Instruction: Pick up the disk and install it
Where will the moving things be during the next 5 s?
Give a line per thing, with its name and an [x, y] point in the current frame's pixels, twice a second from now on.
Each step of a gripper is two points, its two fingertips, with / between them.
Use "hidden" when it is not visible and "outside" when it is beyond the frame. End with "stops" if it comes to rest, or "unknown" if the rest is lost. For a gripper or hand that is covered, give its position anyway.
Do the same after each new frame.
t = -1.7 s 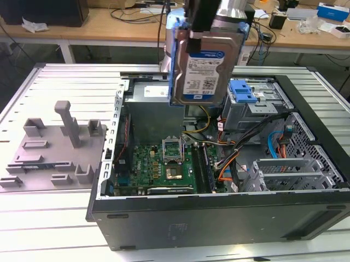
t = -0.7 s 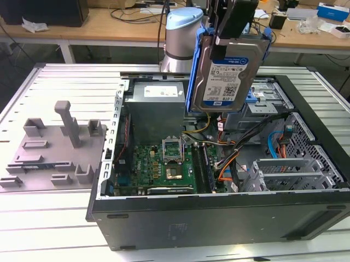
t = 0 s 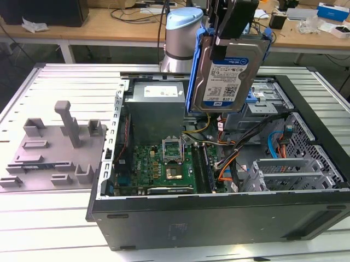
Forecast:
hard drive in blue caddy: [226, 71] [226, 72] [228, 77] [232, 85] [239, 97] [243, 102] [248, 106] [260, 109] [271, 113] [283, 115] [296, 117]
gripper: [211, 51]/[215, 60] [211, 51]/[215, 60] [212, 53]/[216, 62] [218, 66]/[223, 77] [224, 76]/[229, 87] [226, 80]/[231, 92] [231, 85]/[237, 97] [241, 87]/[247, 100] [253, 89]/[260, 102] [269, 92]/[277, 105] [280, 93]/[288, 106]

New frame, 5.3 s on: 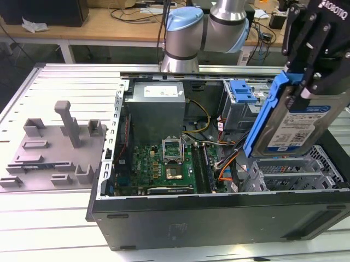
hard drive in blue caddy: [299, 118] [314, 122] [322, 124] [322, 124] [321, 125] [319, 126] [318, 128] [318, 129] [318, 131] [316, 134] [314, 136]
gripper: [287, 94]/[296, 107] [300, 98]/[310, 111] [308, 100]/[318, 113] [308, 100]/[318, 114] [306, 101]/[316, 114] [306, 102]/[316, 115] [305, 104]/[314, 117] [304, 105]/[313, 119] [305, 107]/[314, 121] [303, 109]/[313, 123] [302, 112]/[311, 126]

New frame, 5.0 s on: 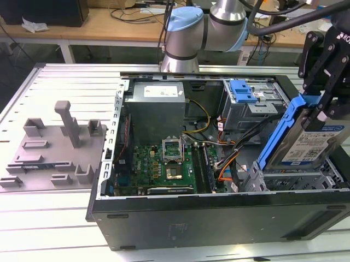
hard drive in blue caddy: [314, 136] [312, 140] [309, 143] [305, 148] [289, 165] [278, 176] stops
gripper: [302, 112]/[311, 126] [299, 118]/[307, 131] [296, 122]/[305, 136] [294, 127]/[302, 140] [291, 132]/[299, 146] [288, 129]/[301, 152] [288, 128]/[302, 154] [288, 128]/[302, 154] [288, 128]/[303, 154] [286, 124]/[300, 150] [281, 119]/[297, 140]

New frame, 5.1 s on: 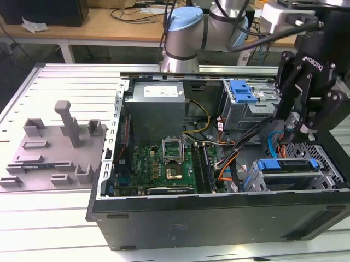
gripper: [281, 119]/[297, 140] [283, 121]/[301, 139] [286, 124]/[297, 132] [283, 125]/[292, 131] [282, 122]/[290, 127] [277, 122]/[285, 127] [275, 117]/[282, 121] [285, 118]/[293, 121] [296, 117]/[304, 120] [293, 111]/[301, 114] [290, 112]/[297, 114]

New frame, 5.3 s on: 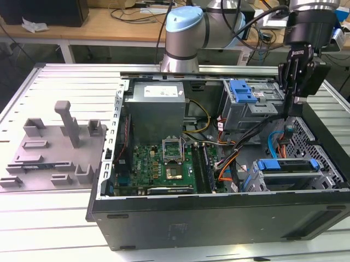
gripper: [289, 113]/[295, 115] [290, 114]/[296, 117] [291, 117]/[297, 119] [292, 119]/[298, 121] [291, 121]/[297, 123] [291, 122]/[297, 125] [291, 123]/[296, 126] stops

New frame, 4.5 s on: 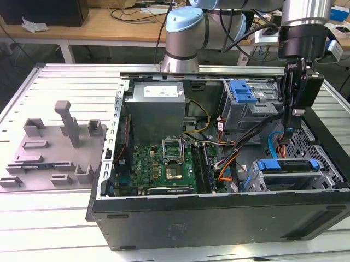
gripper: [290, 125]/[295, 128] [290, 125]/[295, 128] [290, 126]/[295, 128] [290, 126]/[295, 128] [290, 126]/[295, 129] [291, 127]/[293, 128] [292, 128]/[293, 128] [294, 129]/[295, 130] [294, 130]/[295, 131] [293, 127]/[294, 128] [295, 131]/[297, 133]

